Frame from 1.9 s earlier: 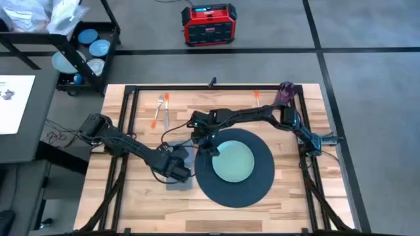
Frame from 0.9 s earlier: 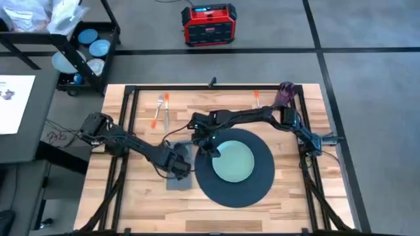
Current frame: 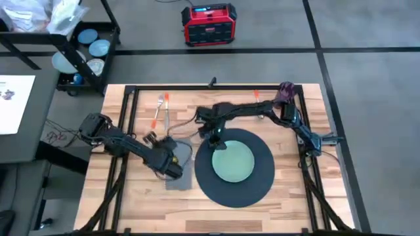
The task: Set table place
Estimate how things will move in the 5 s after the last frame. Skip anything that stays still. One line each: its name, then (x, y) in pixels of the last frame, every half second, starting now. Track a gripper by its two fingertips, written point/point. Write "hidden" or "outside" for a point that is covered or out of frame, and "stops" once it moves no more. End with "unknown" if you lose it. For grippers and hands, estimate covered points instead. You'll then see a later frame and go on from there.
left gripper: (175, 170)/(163, 155) (147, 143)/(144, 133) (152, 135)/(149, 128) (157, 128)/(154, 123) (161, 120)/(159, 119) (171, 144)/(168, 143) (184, 156)/(180, 155) (192, 161)/(188, 161) stops
right gripper: (211, 148)/(224, 148) (221, 119)/(237, 119) (233, 115)/(249, 118) (246, 110)/(261, 117) (258, 106)/(272, 115) (263, 109)/(280, 121) (255, 123)/(271, 133) (253, 134)/(268, 144) (256, 140)/(269, 149) (260, 146)/(270, 153) (263, 151)/(271, 156)

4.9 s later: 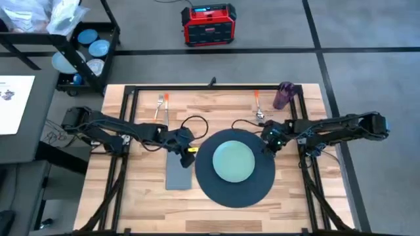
left gripper: (192, 163)/(188, 162) (191, 164)/(187, 163) (190, 165)/(187, 164) (190, 166)/(186, 165) (189, 167)/(185, 166) (185, 169)/(182, 168) (180, 170)/(177, 170) (184, 174)/(180, 174) (188, 174)/(185, 174) stops
right gripper: (263, 151)/(271, 156) (262, 151)/(270, 156) (259, 151)/(266, 156) (255, 149)/(261, 154) (253, 143)/(261, 148) (255, 136)/(265, 143) (258, 128)/(270, 139) (262, 126)/(276, 139) stops

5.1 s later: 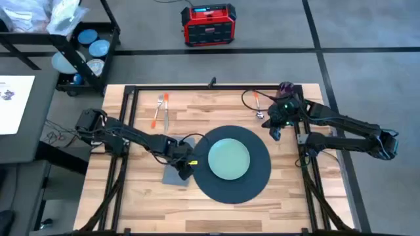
orange-handled fork: (157, 111) (157, 111) (157, 111) (157, 111) (157, 111) (157, 111) (158, 111) (161, 110) (162, 110) (164, 113) (165, 112)
orange-handled knife: (167, 112) (167, 112) (167, 112) (167, 112) (167, 112) (167, 112) (167, 112) (167, 112) (167, 112) (171, 110) (176, 110)
left gripper: (188, 174)/(185, 174) (192, 171)/(188, 171) (184, 153)/(180, 153) (174, 128)/(167, 127) (168, 119)/(156, 116) (167, 120)/(154, 115) (168, 119)/(156, 115) (167, 116)/(159, 114) (169, 114)/(161, 112) (169, 113)/(163, 111) (170, 114)/(165, 111)
right gripper: (262, 126)/(277, 140) (261, 128)/(277, 142) (261, 130)/(278, 144) (261, 131)/(279, 145) (261, 131)/(279, 145) (261, 131)/(279, 145) (261, 131)/(279, 145) (261, 136)/(280, 149) (261, 136)/(280, 150) (261, 139)/(280, 153) (261, 140)/(280, 154)

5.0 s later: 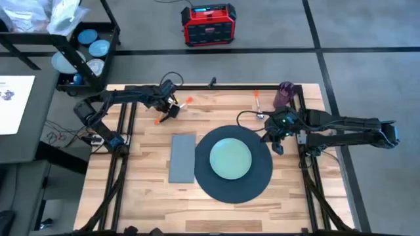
orange-handled fork: (165, 112) (167, 111) (180, 130) (192, 138) (184, 146) (182, 152) (182, 154) stops
left gripper: (170, 114)/(165, 111) (172, 112)/(167, 109) (184, 132)/(180, 129) (192, 146)/(188, 144) (184, 156)/(180, 155) (182, 160)/(178, 159) (183, 160)/(179, 159) (184, 161)/(179, 160) (186, 161)/(180, 159) (188, 160)/(181, 157) (192, 153)/(185, 150)
right gripper: (261, 140)/(280, 154) (261, 140)/(280, 153) (261, 140)/(280, 153) (261, 140)/(281, 154) (261, 141)/(281, 155) (261, 145)/(282, 158) (261, 147)/(283, 160) (261, 147)/(283, 160) (261, 148)/(283, 161) (262, 151)/(285, 164) (263, 154)/(287, 166)

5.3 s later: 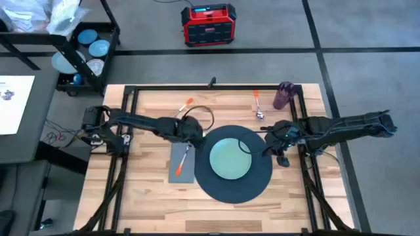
left gripper: (198, 142)/(191, 139) (198, 143)/(191, 140) (198, 143)/(191, 141) (196, 145)/(189, 142) (194, 146)/(187, 143) (196, 143)/(188, 140) (195, 129)/(187, 126) (186, 116)/(178, 111) (184, 114)/(176, 109) stops

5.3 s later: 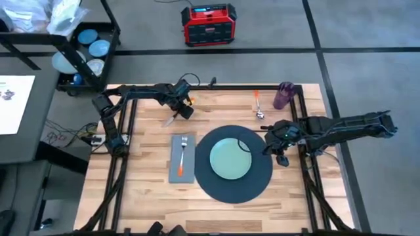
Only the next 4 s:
orange-handled knife: (179, 112) (181, 109) (185, 110) (188, 111) (191, 109) (192, 108) stops
left gripper: (185, 112)/(179, 108) (187, 108)/(184, 105) (191, 108)/(188, 106) (194, 109)/(191, 107) (198, 106)/(194, 104) (199, 106)/(196, 102) (201, 105)/(197, 101) (200, 106)/(195, 101) (199, 108)/(194, 102)
right gripper: (263, 153)/(285, 165) (262, 153)/(285, 165) (262, 154)/(287, 166) (263, 154)/(287, 166) (264, 158)/(289, 169) (265, 160)/(289, 171) stops

